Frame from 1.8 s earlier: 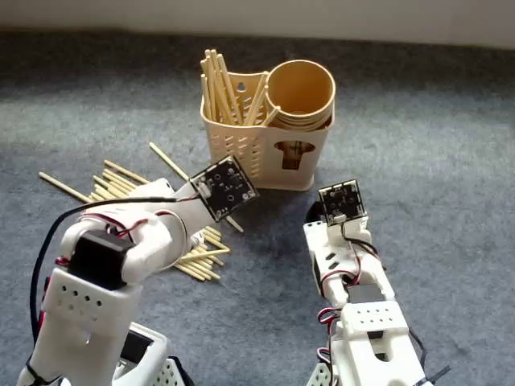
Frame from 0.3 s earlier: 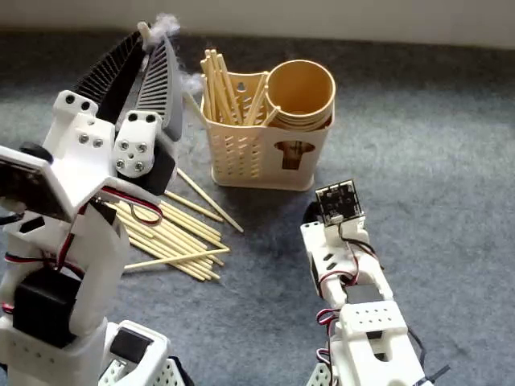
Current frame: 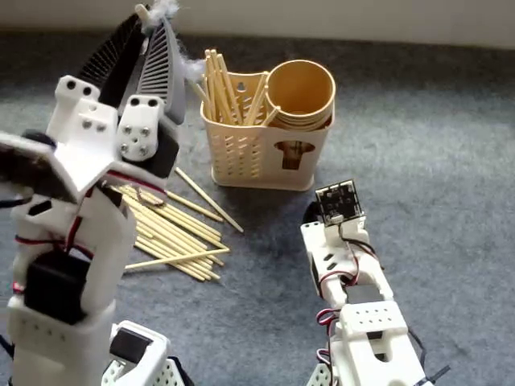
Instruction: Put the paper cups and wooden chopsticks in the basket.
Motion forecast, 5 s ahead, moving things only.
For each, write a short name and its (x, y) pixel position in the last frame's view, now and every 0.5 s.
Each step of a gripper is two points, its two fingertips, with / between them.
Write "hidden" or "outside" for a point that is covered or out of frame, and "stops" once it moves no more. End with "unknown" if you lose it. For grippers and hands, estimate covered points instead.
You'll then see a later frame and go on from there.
wooden chopstick: (177, 61) (208, 58) (216, 117) (216, 123) (216, 127) stops
wooden chopstick: (155, 261) (155, 261) (155, 261) (155, 261) (155, 261) (155, 261) (155, 261) (155, 261) (155, 261) (154, 275) hidden
left gripper: (140, 14)/(159, 16) (187, 0)/(202, 2) (183, 0)/(214, 0) (173, 52)/(201, 56) (168, 113)/(193, 122) (170, 186)/(192, 203) (171, 224)/(188, 244) (172, 248)/(184, 269) (177, 251)/(188, 271) (182, 257)/(188, 267) (184, 243)/(189, 250)
right gripper: (312, 204)/(320, 203) (312, 204)/(320, 203) (312, 204)/(320, 203) (312, 204)/(320, 203) (314, 204)/(322, 202) (319, 203)/(327, 201) (329, 197)/(337, 196) (338, 191)/(346, 191) stops

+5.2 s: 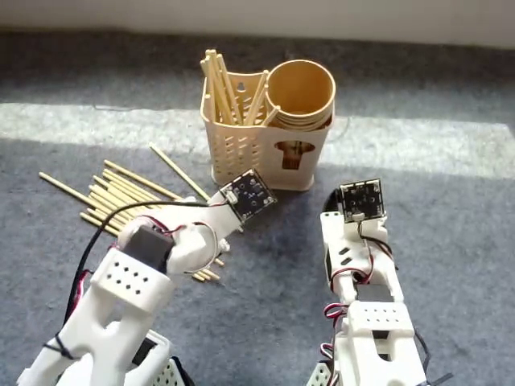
wooden chopstick: hidden hidden (201, 105) (193, 71) (211, 56) (220, 56) (226, 58) (227, 65) (238, 79) (242, 111) (241, 128)
left gripper: (185, 233)/(191, 240) (196, 157)/(204, 162) (184, 69)/(198, 72) (164, 22)/(180, 23) (190, 3)/(205, 3) (204, 0)/(219, 0) (209, 0)/(227, 0) (207, 0)/(234, 0) (203, 0)/(246, 1) (181, 0)/(222, 1) (175, 24)/(218, 20)

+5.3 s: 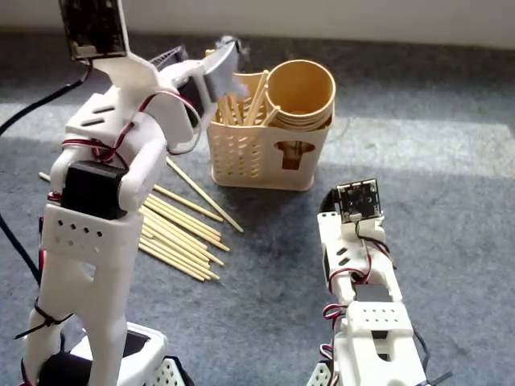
wooden chopstick: (241, 129) (245, 131) (250, 133) stops
wooden chopstick: (149, 244) (149, 244) (149, 244) (149, 244) (149, 244) (149, 243) (147, 244) (142, 254) (140, 265) (138, 273) (138, 271)
wooden chopstick: (154, 240) (154, 240) (154, 240) (154, 240) (154, 240) (154, 239) (153, 240) (150, 251) (148, 267) (146, 279) (146, 278)
wooden chopstick: (151, 228) (151, 228) (151, 228) (151, 228) (151, 228) (151, 228) (151, 231) (149, 239) (148, 251) (146, 260) (146, 260)
left gripper: (182, 48)/(233, 40) (155, 121)/(201, 120) (129, 193)/(169, 199) (133, 218)/(157, 244) (145, 236)/(151, 269) (149, 239)/(153, 268) (151, 236)/(156, 260) (153, 243)/(156, 261) (153, 254)/(155, 272) (153, 264)/(155, 281) (154, 263)/(156, 279)

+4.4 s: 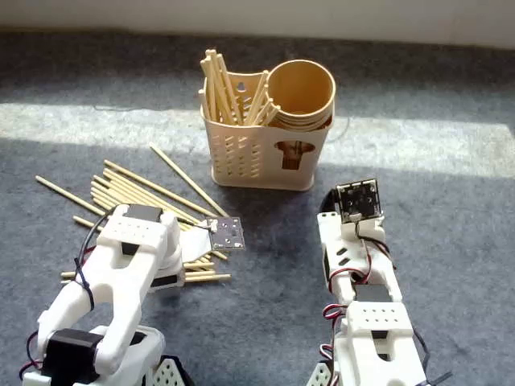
wooden chopstick: (138, 273) (138, 271) (137, 269) (137, 266) (139, 264) (140, 262) hidden hidden (175, 126) (193, 104) (210, 78)
wooden chopstick: (146, 280) (146, 278) (146, 276) (146, 274) (147, 271) (148, 268) hidden hidden (180, 129) (200, 105) (216, 79)
wooden chopstick: (146, 261) (146, 260) (145, 259) (145, 259) (150, 262) (156, 266) (157, 267) stops
left gripper: (153, 264)/(154, 281) (153, 263)/(156, 279) (154, 262)/(157, 277) (154, 261)/(159, 275) (159, 257)/(164, 269) (164, 252)/(169, 263) (166, 222)/(173, 230) (167, 185)/(178, 192) (165, 129)/(180, 132) (178, 74)/(195, 74) (188, 46)/(207, 45)

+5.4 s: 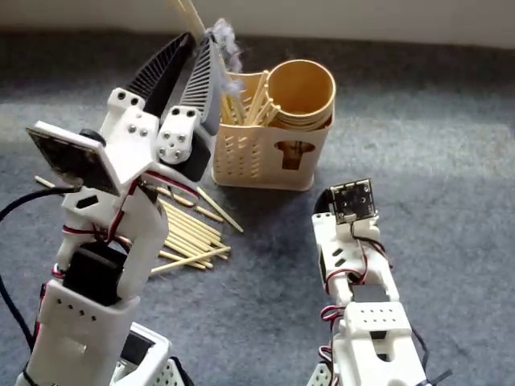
wooden chopstick: (215, 64) (230, 97) (248, 133) (252, 135) stops
wooden chopstick: (221, 66) (236, 90) (252, 109) stops
left gripper: (190, 34)/(211, 33) (209, 49)/(230, 51) (224, 64)/(248, 68) (223, 84)/(244, 86) (191, 130)/(212, 135) (165, 183)/(183, 191) (169, 221)/(184, 232) (173, 259)/(185, 274) (180, 259)/(192, 275) (182, 251)/(193, 265) (181, 254)/(191, 266)

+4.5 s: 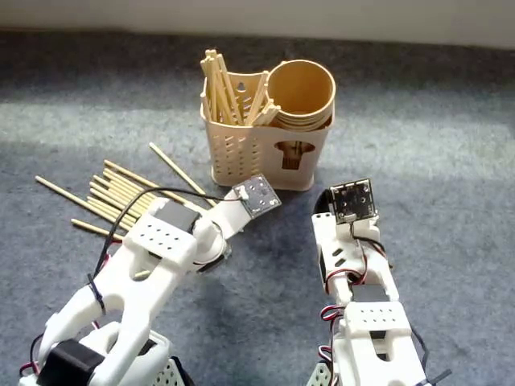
wooden chopstick: (158, 269) (158, 273) (159, 276) (159, 279) hidden hidden (165, 221) (177, 157) (188, 115) (207, 114) (227, 112)
left gripper: (182, 251)/(193, 265) (181, 254)/(191, 266) (181, 257)/(189, 267) (181, 258)/(187, 266) (185, 249)/(191, 256) (188, 240)/(195, 246) (182, 187)/(191, 191) (166, 128)/(178, 129) (160, 85)/(175, 84) (180, 55)/(197, 55) (200, 24)/(219, 26)

